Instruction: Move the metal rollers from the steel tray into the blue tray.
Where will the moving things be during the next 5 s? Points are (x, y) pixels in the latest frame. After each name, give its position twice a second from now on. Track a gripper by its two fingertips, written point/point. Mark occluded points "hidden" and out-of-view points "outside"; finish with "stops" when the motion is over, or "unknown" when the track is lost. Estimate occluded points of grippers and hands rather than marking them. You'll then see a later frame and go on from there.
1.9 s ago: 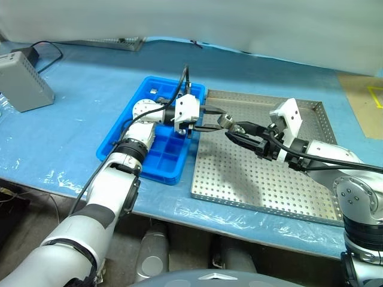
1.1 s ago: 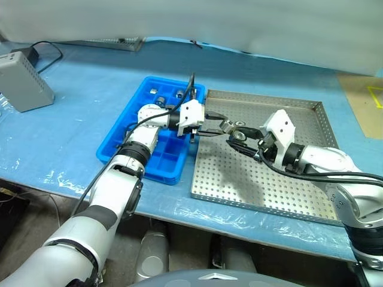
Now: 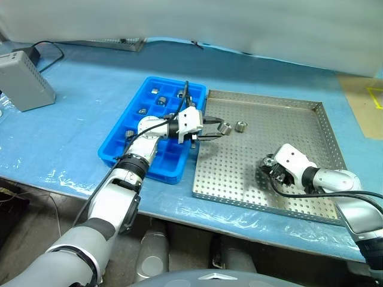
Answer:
metal roller: (225, 129) (226, 132) (227, 136) (214, 140) (185, 133) (157, 126) (154, 130) (160, 139) (163, 142) stops
left gripper: (224, 121)/(222, 135) (225, 125)/(223, 139) (226, 129)/(225, 142) (213, 135)/(213, 146) (184, 129)/(186, 138) (155, 123)/(159, 131) (151, 128)/(156, 135) (154, 127)/(161, 137) (166, 124)/(174, 137) (186, 127)/(192, 140) (186, 127)/(192, 140)
right gripper: (260, 167)/(268, 155) (257, 144)/(270, 134) (254, 121)/(271, 112) (243, 118)/(261, 109) (223, 122)/(239, 111) (203, 125)/(217, 112) (196, 128)/(209, 115) (200, 129)/(213, 116) (220, 139)/(234, 127) (250, 157)/(265, 148) (250, 159)/(265, 151)

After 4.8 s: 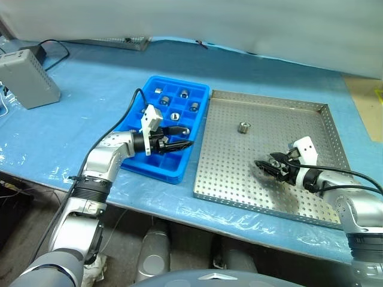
metal roller: (164, 141) hidden hidden (169, 140) (171, 139) (172, 139) (169, 139) hidden hidden hidden hidden
metal roller: (274, 164) (260, 154) (229, 139) (187, 139) (179, 151) (179, 164) (177, 164) (172, 165) stops
metal roller: (244, 127) (241, 127) (242, 127) (250, 129) (253, 130) (253, 130) hidden hidden hidden (240, 126) (236, 126)
left gripper: (188, 129)/(194, 142) (183, 123)/(189, 137) (171, 121)/(178, 135) (135, 118)/(145, 130) (137, 120)/(148, 132) (141, 120)/(151, 132) (178, 122)/(186, 135) (188, 121)/(196, 134) (191, 120)/(200, 132) (193, 120)/(203, 133) (194, 120)/(203, 133)
right gripper: (254, 162)/(270, 154) (245, 155)/(257, 147) (216, 141)/(226, 133) (176, 144)/(183, 134) (168, 154)/(175, 146) (165, 155)/(175, 141) (202, 131)/(218, 120) (227, 118)/(244, 114) (231, 119)/(247, 114) (227, 126)/(243, 121) (228, 128)/(240, 123)

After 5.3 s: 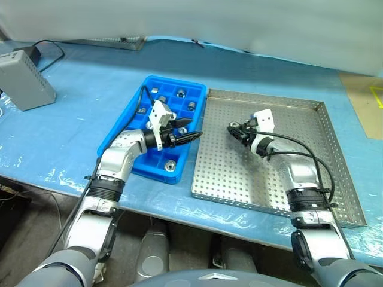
metal roller: (170, 166) (170, 166) (170, 166) (170, 166) (170, 166) (170, 166) (170, 166) (170, 166) (173, 166) (176, 165) (178, 164)
metal roller: (234, 126) (218, 130) (213, 129) (210, 128) (211, 127) (211, 127) (212, 127) (207, 123) (182, 129) (152, 136) (137, 143)
left gripper: (193, 120)/(203, 133) (204, 117)/(211, 126) (209, 119)/(210, 127) (213, 122)/(210, 127) (216, 125)/(212, 130) (217, 124)/(213, 129) (216, 121)/(213, 128) (211, 118)/(208, 125) (184, 124)/(185, 129) (152, 131)/(156, 136) (135, 137)/(142, 142)
right gripper: (227, 128)/(239, 124) (211, 135)/(221, 126) (207, 135)/(217, 124) (203, 134)/(214, 122) (203, 135)/(214, 122) (204, 134)/(214, 121) (198, 133)/(210, 117) (216, 132)/(229, 117) (212, 136)/(224, 120) (203, 141)/(212, 124) (197, 144)/(206, 126)

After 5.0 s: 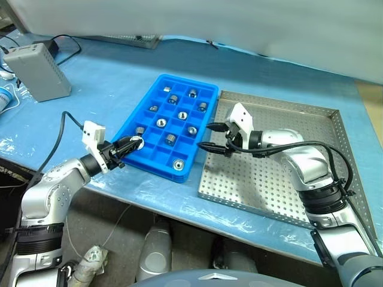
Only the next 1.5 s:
metal roller: (171, 139) (171, 139) (171, 139) (163, 141)
metal roller: (137, 143) (144, 152) (144, 152) hidden
left gripper: (135, 137)/(142, 142) (136, 136)/(150, 142) (150, 99)/(164, 106) (182, 97)/(196, 106)
right gripper: (197, 144)/(206, 126) (198, 143)/(207, 126) (208, 126)/(221, 110) (245, 120)/(266, 112)

